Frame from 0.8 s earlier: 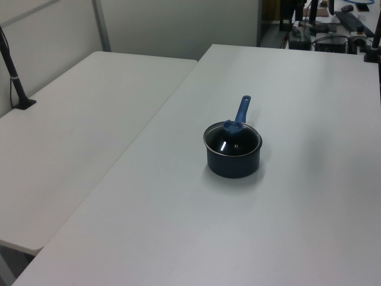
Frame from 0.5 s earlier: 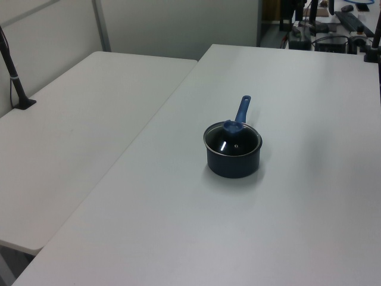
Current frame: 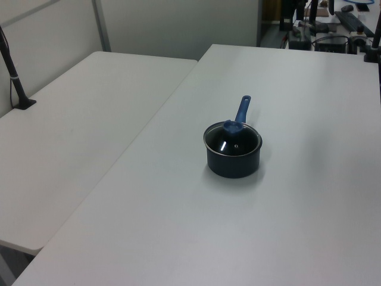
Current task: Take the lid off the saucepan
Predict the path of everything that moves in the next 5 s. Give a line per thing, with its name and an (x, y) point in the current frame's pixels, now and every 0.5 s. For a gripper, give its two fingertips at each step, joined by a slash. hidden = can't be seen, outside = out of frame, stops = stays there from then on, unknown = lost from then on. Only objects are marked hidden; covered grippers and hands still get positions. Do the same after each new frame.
glass lid with blue knob: (232, 138) (232, 138) (232, 138) (232, 138) (232, 138) (232, 138) (232, 138) (232, 138) (234, 125) (259, 114) (278, 117)
gripper: (300, 20)/(289, 30) (300, 20)/(289, 30) (280, 39)/(272, 49) (252, 78)/(244, 91) (238, 107)/(233, 123) (236, 113)/(232, 130) (235, 124)/(231, 140) (234, 128)/(232, 140) (235, 116)/(232, 126) (260, 104)/(261, 113) (291, 98)/(294, 107)

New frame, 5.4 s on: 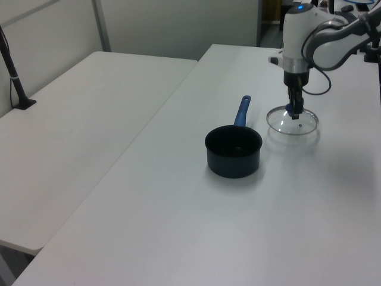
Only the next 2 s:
gripper: (293, 110)/(295, 119) (291, 118)/(293, 128) (291, 97)/(291, 112) (283, 72)/(276, 87) (294, 57)/(284, 70)

